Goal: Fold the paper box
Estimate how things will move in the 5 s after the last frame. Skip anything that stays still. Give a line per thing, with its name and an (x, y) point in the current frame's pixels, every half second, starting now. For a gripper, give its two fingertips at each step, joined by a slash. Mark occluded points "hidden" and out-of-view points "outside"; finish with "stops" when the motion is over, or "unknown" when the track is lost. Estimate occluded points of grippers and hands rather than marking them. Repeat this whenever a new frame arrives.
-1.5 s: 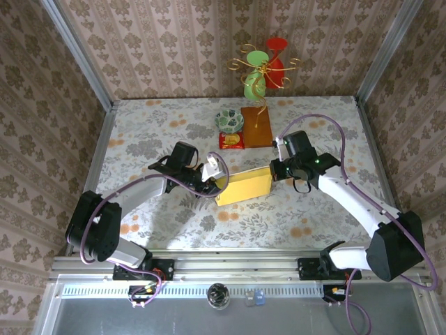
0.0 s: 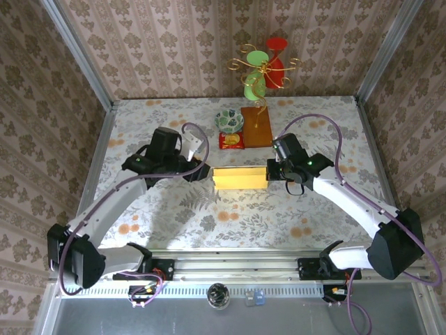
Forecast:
robot's left gripper: (201, 163)/(209, 169) (208, 167)/(215, 172) (207, 168)/(213, 171) (206, 164)/(212, 169) (208, 164)/(213, 168) (211, 164)/(212, 166) (213, 167)/(213, 167) stops

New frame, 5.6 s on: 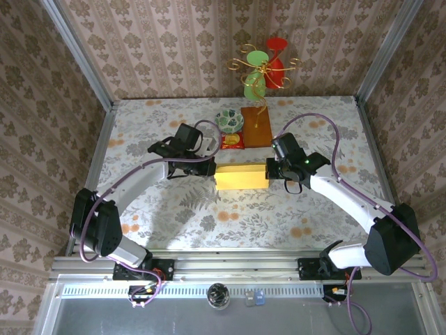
robot's right gripper: (270, 168)/(271, 168) (268, 162)/(279, 169) (269, 162)/(272, 177) (270, 165)/(271, 174) (270, 168)/(272, 174) (270, 168)/(272, 175) (270, 168)/(272, 175) (270, 170)/(272, 177) (271, 171)/(273, 178) (272, 168)/(276, 184) (269, 164)/(270, 185)

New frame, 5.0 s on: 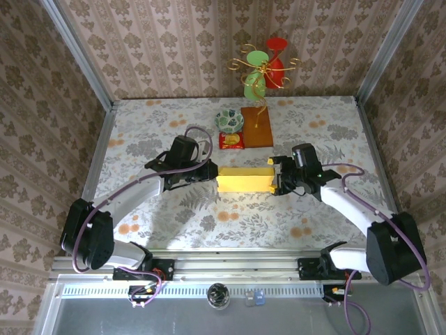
yellow paper box: (245, 180) (244, 176) (240, 174) stops
robot's left gripper: (216, 173)/(218, 173) (211, 177)/(218, 177) (203, 176)/(209, 173) (202, 180)/(209, 177) (179, 163)/(199, 155) (165, 166)/(186, 158) (154, 170)/(177, 161) (134, 176)/(159, 175) (137, 157)/(162, 158) (136, 162)/(160, 162) (128, 159)/(153, 157)
robot's right gripper: (269, 164)/(270, 185) (264, 166)/(265, 178) (260, 169)/(264, 182) (272, 173)/(282, 187) (300, 150)/(323, 162) (304, 162)/(329, 165) (302, 158)/(326, 160) (301, 154)/(326, 156) stops

